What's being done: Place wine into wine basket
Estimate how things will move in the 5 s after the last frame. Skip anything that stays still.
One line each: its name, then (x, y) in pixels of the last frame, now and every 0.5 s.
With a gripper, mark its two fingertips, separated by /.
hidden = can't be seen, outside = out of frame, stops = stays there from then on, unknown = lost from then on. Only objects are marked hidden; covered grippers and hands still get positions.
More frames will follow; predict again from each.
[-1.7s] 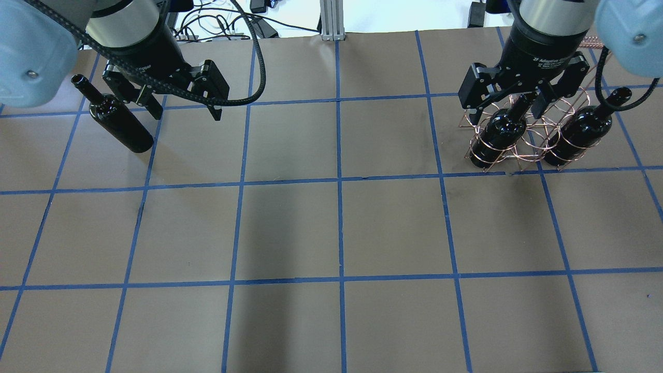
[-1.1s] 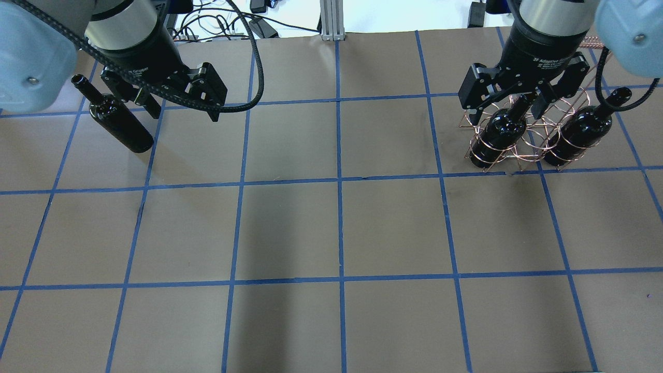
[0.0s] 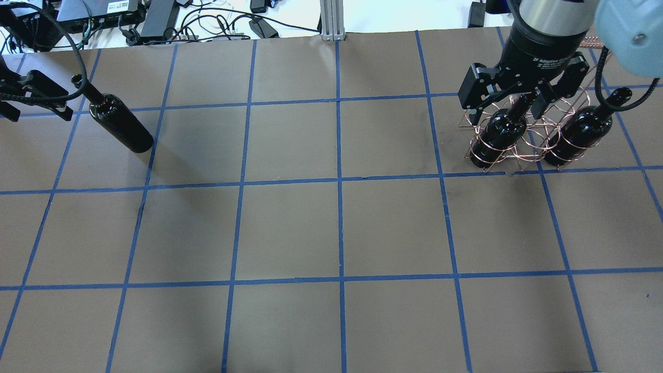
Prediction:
dark wine bottle: (118, 119) (118, 119) (118, 119) (118, 119) (118, 119) (118, 119) (118, 119) (122, 119) (135, 119) (148, 119) (173, 123)
robot's left gripper: (20, 117)/(70, 116) (34, 110)/(77, 111) (56, 105)/(93, 104) (67, 99)/(100, 99) (76, 91)/(110, 92) (72, 88)/(104, 89) (79, 91)/(102, 91) (82, 93)/(103, 93) (85, 93)/(98, 93) (87, 90)/(101, 90) (155, 97)/(171, 95)

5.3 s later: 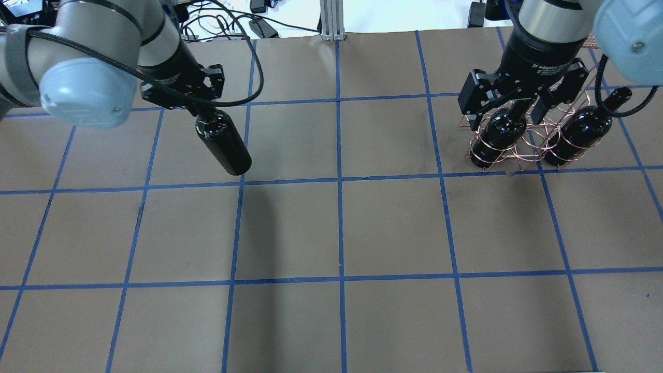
dark wine bottle: (222, 138) (287, 179) (312, 196) (319, 207) (321, 206) (320, 201) stops
robot's left gripper: (213, 119)/(229, 115) (278, 162)/(293, 155) (298, 179)/(312, 170) (305, 190)/(319, 182) (307, 188)/(321, 179) (306, 183)/(320, 174) (303, 183)/(317, 174) (304, 182)/(317, 173) (300, 185)/(321, 172) (284, 176)/(326, 152) (224, 134)/(275, 121)
robot's right gripper: (475, 126)/(533, 120) (475, 126)/(533, 120) (475, 126)/(533, 120) (475, 126)/(533, 120) (475, 126)/(533, 120) (475, 126)/(533, 120) (474, 123)/(532, 117) (474, 122)/(531, 117) (477, 121)/(535, 115) (476, 119)/(535, 115) (467, 113)/(525, 109)

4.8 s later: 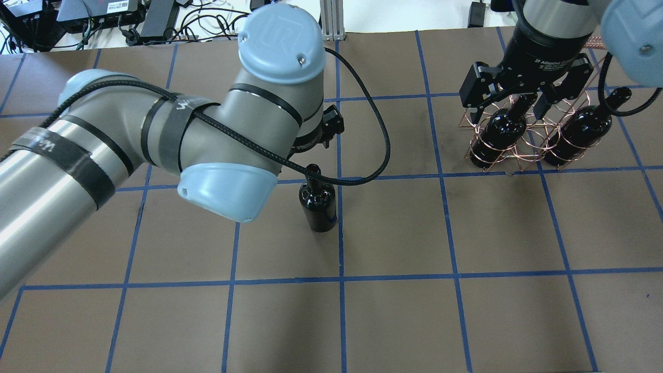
robot's left gripper: (262, 152)/(307, 131) (182, 118)/(236, 111) (123, 113)/(175, 112) (117, 115)/(169, 115) stops
robot's right gripper: (474, 118)/(533, 114) (435, 114)/(492, 108) (349, 138)/(402, 130) (289, 165)/(341, 158) (285, 180)/(333, 173) (290, 187)/(332, 180) (298, 193)/(331, 188) (305, 193)/(324, 190) (316, 189)/(316, 189) (305, 191)/(326, 187) (290, 186)/(337, 179)

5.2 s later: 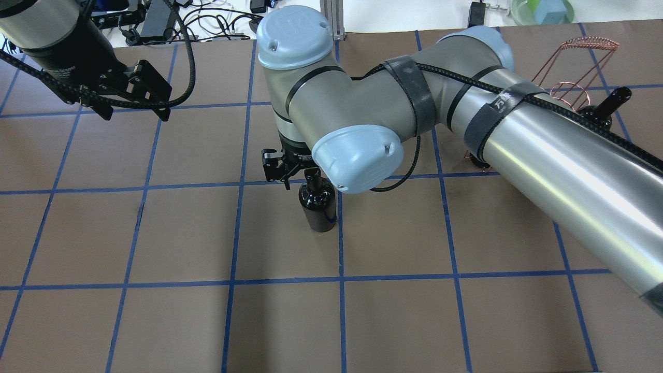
dark wine bottle: (318, 201) (318, 201) (323, 196) (342, 179) (375, 162) (432, 145) (517, 140) (574, 127) (580, 109) (572, 102) (564, 103)
robot's right gripper: (291, 185)/(336, 178) (295, 184)/(336, 178) (308, 185)/(324, 183) (316, 176)/(332, 173) (372, 128)/(390, 125) (460, 109)/(479, 105) (539, 103)/(559, 98) (613, 92)/(634, 85) (607, 67)/(626, 60) (594, 66)/(611, 59) (588, 68)/(604, 61)

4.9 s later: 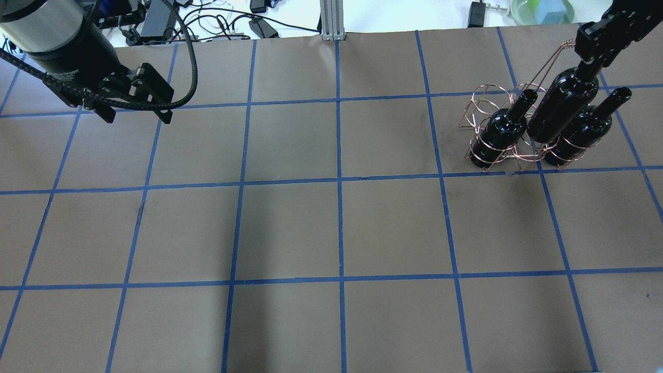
dark wine bottle: (565, 103) (561, 104) (558, 104) (555, 107) (555, 112) (554, 119) (551, 122) (548, 124) (546, 126) stops
robot's left gripper: (115, 119)/(168, 119) (116, 119)/(168, 119) (118, 119)/(170, 118) (119, 119)/(171, 118) (119, 119)/(171, 118) (119, 119)/(170, 120) (121, 129)/(172, 129) (116, 127)/(169, 128) (105, 118)/(160, 119) (123, 112)/(174, 113) (120, 102)/(171, 103)
robot's right gripper: (588, 67)/(605, 61) (585, 70)/(601, 63) (581, 70)/(597, 64) (578, 74)/(594, 68) (577, 79)/(592, 73) (576, 86)/(591, 81) (573, 87)/(588, 82) (569, 88)/(583, 83) (566, 93)/(580, 88) (562, 101)/(576, 96) (562, 103)/(576, 98)

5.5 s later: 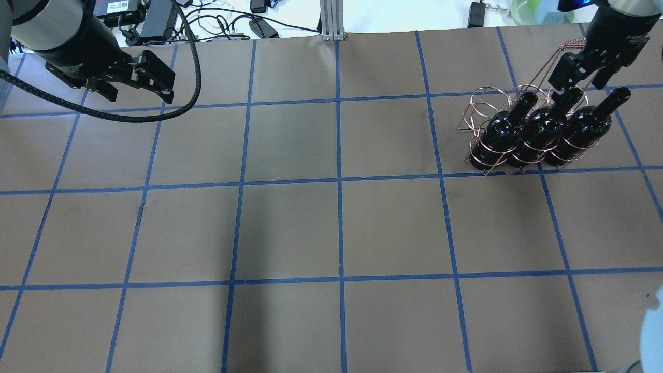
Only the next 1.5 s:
robot's left gripper: (118, 97)/(170, 99) (116, 114)/(169, 114) (121, 127)/(173, 124) (118, 125)/(170, 121)
robot's right gripper: (561, 99)/(596, 86) (582, 79)/(638, 64) (511, 81)/(571, 76) (475, 96)/(533, 88)

